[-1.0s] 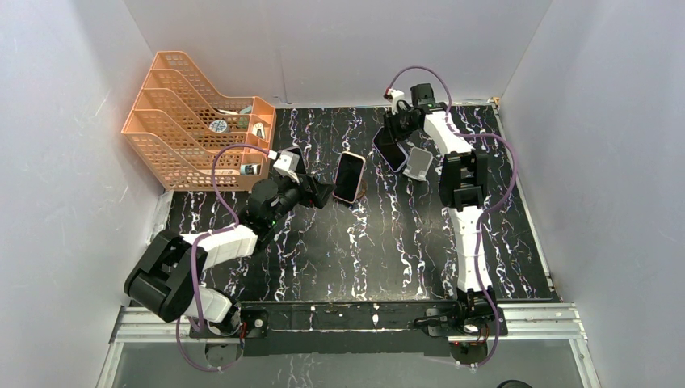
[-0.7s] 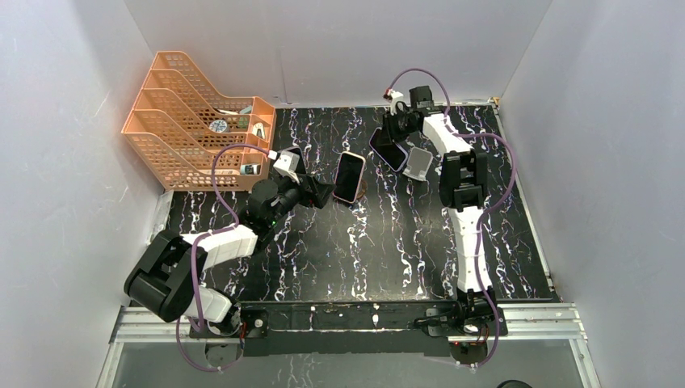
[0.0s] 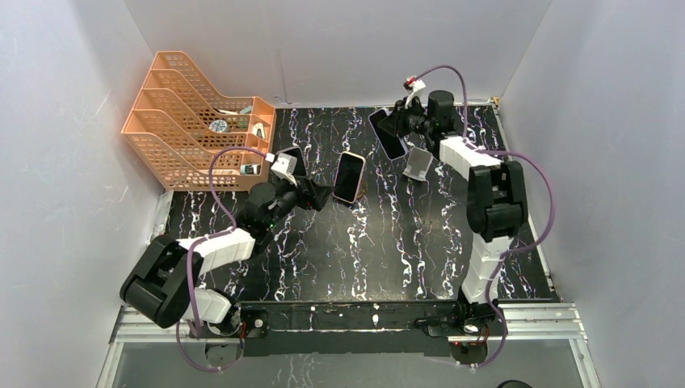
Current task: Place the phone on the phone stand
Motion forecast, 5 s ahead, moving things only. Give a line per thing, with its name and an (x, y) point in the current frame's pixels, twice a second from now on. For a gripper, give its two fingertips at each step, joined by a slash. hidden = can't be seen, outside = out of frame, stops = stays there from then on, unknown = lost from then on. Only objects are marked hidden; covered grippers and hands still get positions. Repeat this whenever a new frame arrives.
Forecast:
black phone with lavender case: (387, 134) (402, 141) (417, 148) (422, 147) (418, 146) (415, 150) (416, 151) (416, 149) (416, 146) stops
robot's left gripper: (315, 180)/(334, 186) (316, 181)/(334, 187) (317, 182)/(334, 189) (318, 183)/(335, 191) (320, 188)/(337, 195) stops
robot's right gripper: (379, 123)/(381, 122) (402, 142)/(405, 141) (416, 134)/(417, 133) (418, 131)/(420, 131) (415, 132)/(417, 132) (415, 133)/(417, 132) (416, 130)/(417, 129) (419, 127)/(421, 126) (417, 125)/(418, 125) stops

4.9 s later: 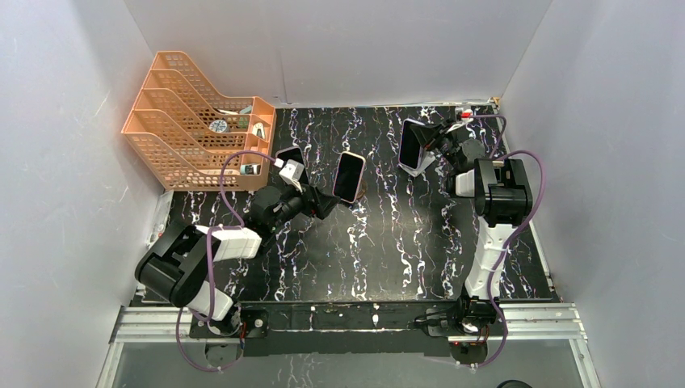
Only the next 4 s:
robot's left gripper: (324, 190)/(340, 197) (324, 191)/(340, 198) (324, 191)/(340, 198) (325, 193)/(341, 200) (325, 193)/(341, 200) (326, 191)/(342, 199) (317, 170)/(338, 180) (272, 147)/(305, 152) (253, 160)/(289, 165)
robot's right gripper: (413, 123)/(415, 123) (413, 128)/(415, 127) (414, 131)/(417, 130) (417, 130)/(422, 128) (418, 132)/(427, 128) (426, 121)/(447, 115) (446, 114)/(469, 112) (417, 156)/(441, 157) (411, 166)/(435, 167)

